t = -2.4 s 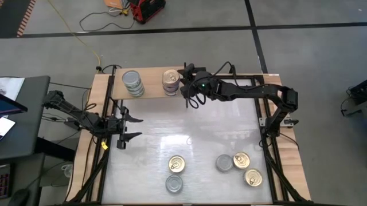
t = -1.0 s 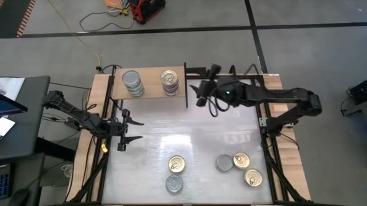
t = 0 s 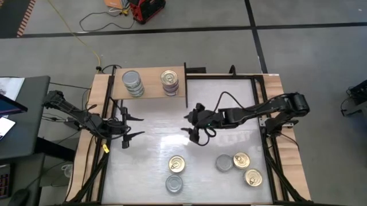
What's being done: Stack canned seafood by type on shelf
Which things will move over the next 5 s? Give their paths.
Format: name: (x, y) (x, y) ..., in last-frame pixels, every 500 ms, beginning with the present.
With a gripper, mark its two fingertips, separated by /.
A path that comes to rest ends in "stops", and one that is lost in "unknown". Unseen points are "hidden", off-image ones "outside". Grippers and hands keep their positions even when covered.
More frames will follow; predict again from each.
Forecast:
gold pull-tab can: (177, 164) (177, 164) (177, 164) (177, 164) (177, 164) (177, 163) (183, 154) (188, 146) (190, 144) (189, 145) (188, 141)
robot's left gripper: (144, 121)/(145, 131) (145, 129)/(144, 139) stops
robot's right gripper: (182, 128)/(184, 117) (183, 141)/(185, 129) (182, 152)/(183, 141) (181, 156)/(182, 146) (181, 159)/(182, 148) (180, 161)/(181, 150) (190, 146)/(193, 136) (193, 138)/(196, 127) (194, 142)/(196, 135) (194, 142)/(195, 138) (196, 134)/(196, 134)

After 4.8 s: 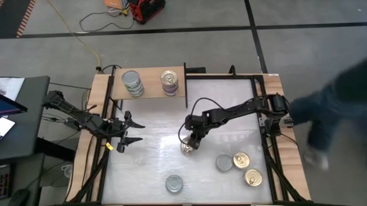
gold pull-tab can: (188, 145) (188, 135) (186, 131) (186, 131) (185, 130) (186, 130) (179, 121) (171, 89) (169, 78) stops
robot's left gripper: (145, 128)/(143, 138) (145, 128)/(143, 138) (145, 127)/(143, 138) (145, 127)/(143, 138) (145, 128)/(143, 139) (141, 144)/(135, 154) (140, 143)/(134, 153) (144, 137)/(140, 146) (145, 136)/(141, 145) stops
robot's right gripper: (195, 139)/(196, 137) (200, 129)/(200, 129) (202, 118)/(203, 117) (194, 133)/(195, 125) (186, 135)/(191, 122) (186, 134)/(189, 126) (181, 126)/(182, 118) (172, 95)/(172, 87) (175, 80)/(174, 73) stops

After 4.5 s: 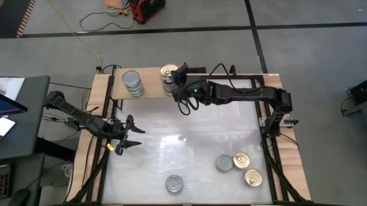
robot's right gripper: (173, 79)/(172, 72) (173, 81)/(171, 74) (174, 82)/(172, 72) (175, 81)/(172, 72) (177, 80)/(173, 71) (178, 78)/(174, 69) (178, 78)/(173, 70) (177, 78)/(172, 70) (176, 79)/(172, 70) (177, 78)/(173, 69) (177, 87)/(176, 77)

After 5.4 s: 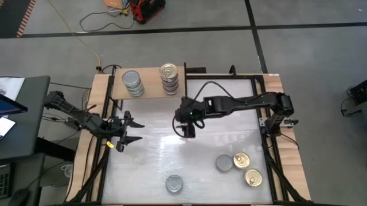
silver can with green label: (174, 184) (174, 184) (174, 184) (177, 180) (181, 174) (184, 163) (188, 152) (189, 151) (191, 146) (194, 133) (190, 134)
robot's right gripper: (177, 126)/(176, 114) (180, 165)/(179, 155) (176, 179)/(174, 167) (176, 181)/(175, 169) (187, 162)/(186, 151) (189, 155)/(189, 144) (189, 153)/(190, 144) (192, 146)/(192, 144) (193, 139)/(193, 139) (197, 127)/(197, 127) (196, 128)/(197, 123)

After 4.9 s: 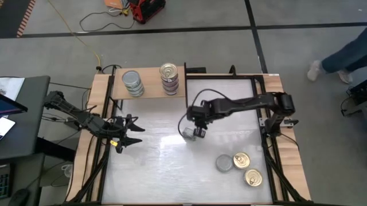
silver can with green label: (190, 134) hidden hidden (190, 134) (180, 136) (169, 137) (170, 138) (168, 138) (158, 127) (136, 99) (136, 103)
robot's left gripper: (145, 131)/(142, 140) (145, 131)/(142, 140) (144, 135)/(141, 144) (144, 135)/(141, 144) (152, 135)/(151, 145) (164, 133)/(163, 146) (166, 129)/(166, 142) (166, 134)/(165, 140) (156, 126)/(157, 132) (127, 91)/(132, 95) (119, 70)/(124, 75)
robot's right gripper: (197, 123)/(197, 120) (191, 140)/(196, 129) (194, 141)/(199, 131) (191, 138)/(193, 133) (174, 143)/(174, 136) (170, 141)/(170, 134) (168, 145)/(168, 138) (167, 147)/(167, 138) (171, 145)/(173, 131) (180, 134)/(184, 122) (185, 116)/(189, 103)

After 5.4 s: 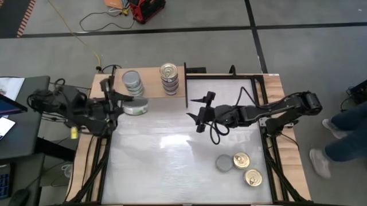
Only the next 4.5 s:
silver can with green label: (135, 105) (132, 94) (130, 83) (128, 76) stops
robot's left gripper: (134, 97)/(135, 105) (124, 83)/(126, 89) (117, 73)/(120, 78) (123, 71)/(124, 76) (124, 69)/(125, 74) (123, 68)/(124, 75) (123, 69)/(124, 77) (123, 75)/(123, 83) (143, 109)/(140, 120) (159, 135)/(155, 145)
robot's right gripper: (187, 113)/(191, 100) (188, 111)/(192, 99) (186, 109)/(190, 96) (186, 112)/(189, 99) (186, 111)/(189, 98) (186, 111)/(189, 98) (186, 111)/(189, 98) (186, 111)/(189, 98) (194, 131)/(195, 118) (213, 153)/(214, 143)

